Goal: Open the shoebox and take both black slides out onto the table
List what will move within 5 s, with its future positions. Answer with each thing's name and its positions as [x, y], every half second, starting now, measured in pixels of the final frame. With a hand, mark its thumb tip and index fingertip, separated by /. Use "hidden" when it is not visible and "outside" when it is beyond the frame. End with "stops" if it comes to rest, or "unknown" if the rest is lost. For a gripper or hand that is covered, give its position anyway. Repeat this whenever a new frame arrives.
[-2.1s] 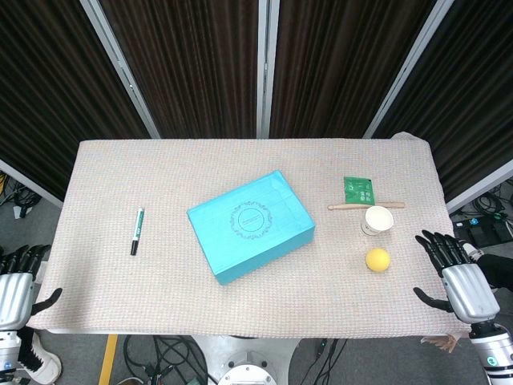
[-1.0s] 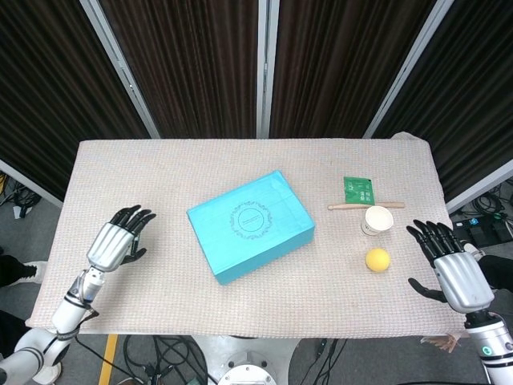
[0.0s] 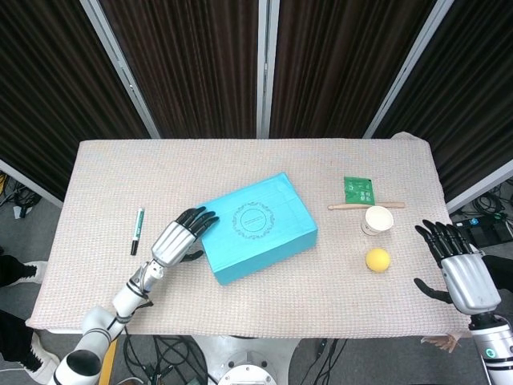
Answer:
turquoise shoebox: [253, 228] [251, 226] [247, 222] [244, 217] [245, 219] [234, 195] [233, 189] [235, 193] stops
left robot hand: [202, 252]/[218, 218] [199, 244]/[211, 219] [194, 237]/[200, 212] [188, 232]/[190, 205] [187, 233]/[192, 202] [178, 205]/[180, 203] [172, 198]/[169, 187] [170, 200]/[171, 185] [205, 222]/[220, 193] [206, 236]/[225, 198] [209, 236]/[223, 203]
right robot hand: [414, 279]/[415, 226] [414, 278]/[415, 226] [415, 279]/[415, 226] [415, 280]/[415, 226] [416, 280]/[417, 227] [419, 281]/[421, 227] [420, 281]/[422, 228] [419, 281]/[421, 228] [420, 281]/[421, 228] [423, 281]/[424, 227] [424, 281]/[427, 228]

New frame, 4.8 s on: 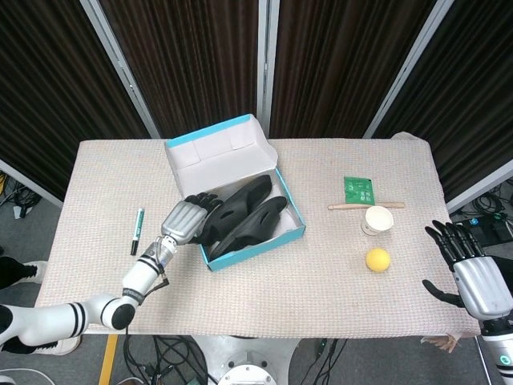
black slide sandal: [235, 211] [236, 211] [237, 210] [237, 210] [238, 212] [239, 212] [230, 207] [220, 190] [149, 188] [105, 206] [140, 218]
black slide sandal: [251, 229] [251, 229] [252, 228] [252, 228] [252, 229] [251, 230] [242, 230] [238, 230] stops
left robot hand: [208, 236]/[223, 202] [210, 235]/[222, 204] [212, 233]/[227, 201] [215, 227]/[229, 195] [216, 227]/[227, 202] [214, 226]/[223, 207] [208, 219]/[217, 200] [194, 208]/[200, 187] [125, 213]/[129, 189] [84, 232]/[85, 212] [117, 238]/[118, 218]
right robot hand: [423, 281]/[426, 228] [425, 281]/[428, 229] [427, 282]/[430, 229] [430, 282]/[434, 229] [433, 283]/[438, 230] [432, 282]/[438, 230] [431, 282]/[436, 228] [430, 280]/[434, 227] stops

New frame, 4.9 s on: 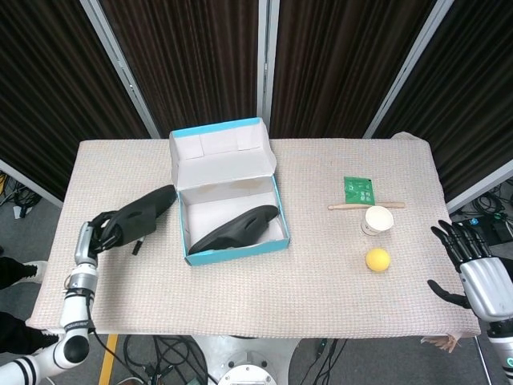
black slide sandal: [138, 217] [149, 222] [141, 224] stops
black slide sandal: [237, 230] [239, 229] [239, 229] [239, 229] [239, 229] [239, 229] [241, 228] [238, 219] [227, 214] [226, 203] [252, 231]
left robot hand: [116, 237]/[119, 218] [121, 245]/[113, 219] [120, 236]/[131, 202] [166, 239]/[189, 201] [206, 240]/[231, 205] [217, 238]/[237, 206] [221, 236]/[234, 215] [216, 229]/[227, 210] [208, 225]/[217, 207] [207, 218]/[215, 199] [226, 242]/[238, 222]

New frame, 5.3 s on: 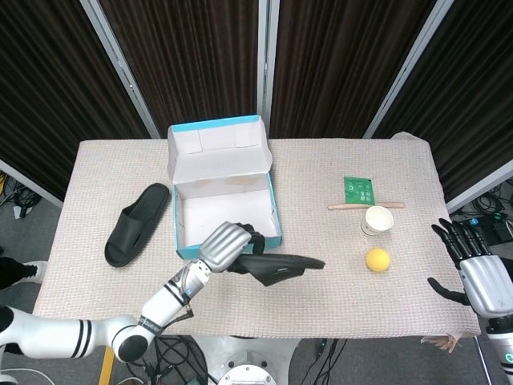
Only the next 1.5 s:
black slide sandal: [275, 266] [248, 263] [233, 261] [228, 263]
left robot hand: [243, 270]/[260, 251] [239, 264]/[263, 218] [228, 257]/[248, 199] [143, 247]/[142, 194]

